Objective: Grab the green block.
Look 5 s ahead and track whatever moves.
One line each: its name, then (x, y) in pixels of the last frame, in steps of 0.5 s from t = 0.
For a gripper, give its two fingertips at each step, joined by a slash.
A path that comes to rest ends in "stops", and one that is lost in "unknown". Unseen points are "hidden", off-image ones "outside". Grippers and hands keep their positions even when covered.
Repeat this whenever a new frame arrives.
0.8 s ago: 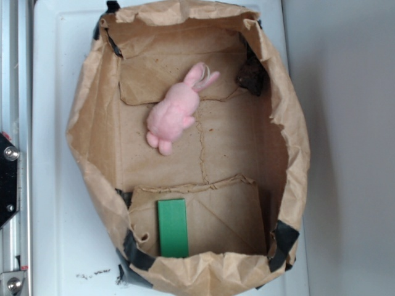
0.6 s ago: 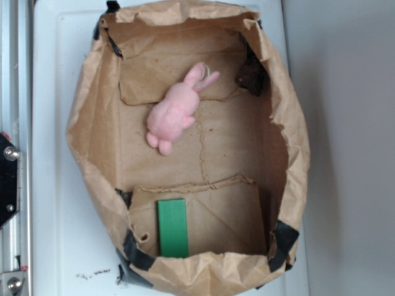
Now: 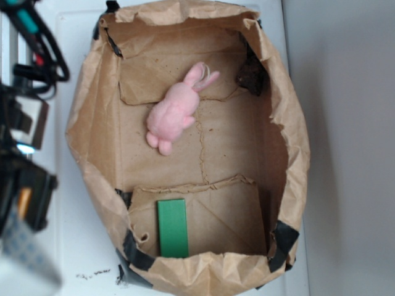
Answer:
black robot gripper: (30, 126)/(22, 185) (81, 123)/(62, 175) (100, 120)/(82, 173) (136, 118)/(115, 173) (192, 111)/(150, 142) (215, 115)/(158, 132) (204, 137)/(136, 163) (213, 148)/(142, 167) (216, 164)/(142, 177) (208, 189)/(140, 199) (205, 206)/(143, 214)

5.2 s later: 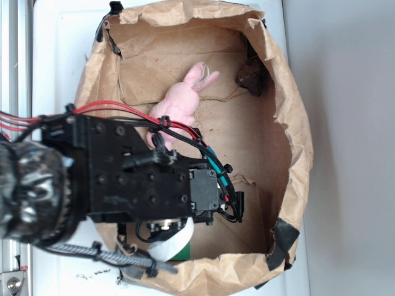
green block: (175, 231) hidden (177, 232) hidden (177, 231) hidden (186, 230) (188, 230) (188, 228) hidden hidden
black robot gripper: (207, 208)/(143, 216) (211, 214)/(149, 224) (216, 222)/(154, 231) (213, 222)/(152, 231) (213, 222)/(154, 231) (208, 229)/(157, 231) (202, 234)/(171, 228) (203, 234)/(173, 227) (203, 232)/(173, 226) (185, 199)/(155, 197) (182, 168)/(151, 166)

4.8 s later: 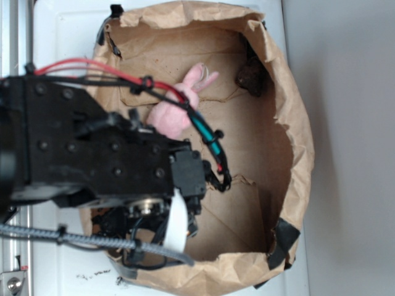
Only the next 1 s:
black robot gripper: (167, 185)/(136, 185) (195, 147)/(163, 144) (185, 125)/(152, 122)

